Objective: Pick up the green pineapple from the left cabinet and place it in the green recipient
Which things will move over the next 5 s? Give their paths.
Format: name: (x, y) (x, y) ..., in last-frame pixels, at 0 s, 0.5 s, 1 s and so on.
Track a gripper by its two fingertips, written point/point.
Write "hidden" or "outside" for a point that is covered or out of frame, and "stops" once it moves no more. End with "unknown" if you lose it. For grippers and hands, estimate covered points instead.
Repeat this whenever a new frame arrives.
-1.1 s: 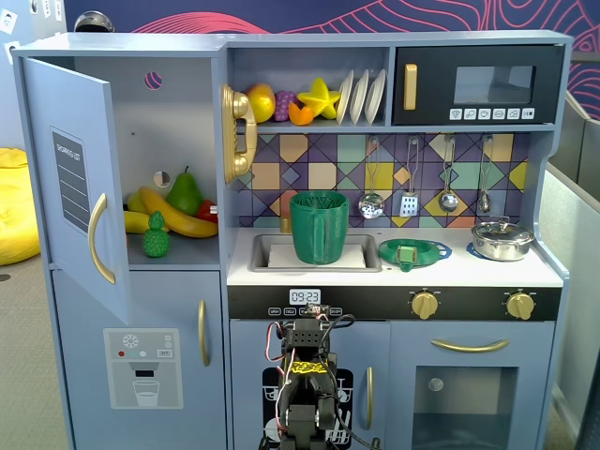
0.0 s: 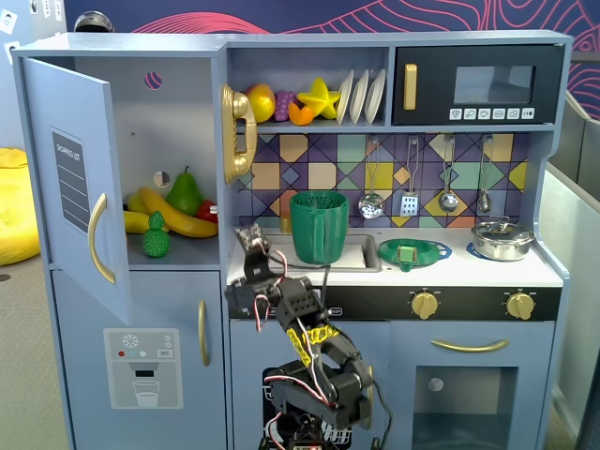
green toy pineapple: (156, 236) (156, 236) (156, 236) (156, 236) (156, 236) (156, 236) (155, 236) (154, 237) (221, 209) (276, 185) hidden
gripper: (232, 278)/(233, 277) (205, 228)/(228, 222) (177, 236)/(204, 225) (175, 232)/(205, 225) (171, 231)/(201, 224) (165, 226)/(194, 220) (160, 223)/(175, 219) (150, 222)/(158, 218) (227, 198)/(235, 195) (305, 170)/(313, 170) (323, 171)/(331, 170)

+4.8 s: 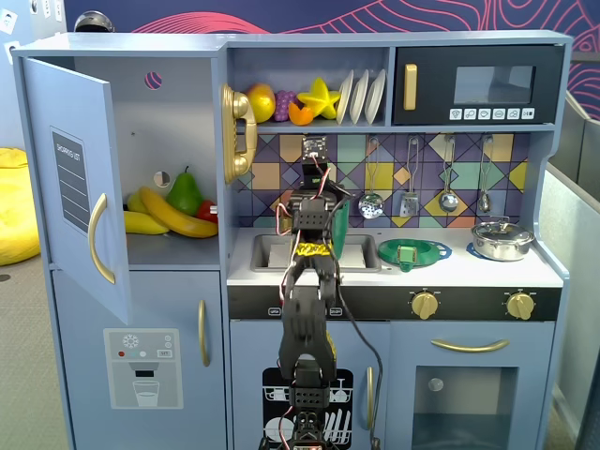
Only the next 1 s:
gripper: (322, 170)/(330, 170) (324, 170)/(348, 169) (312, 177)/(338, 174)

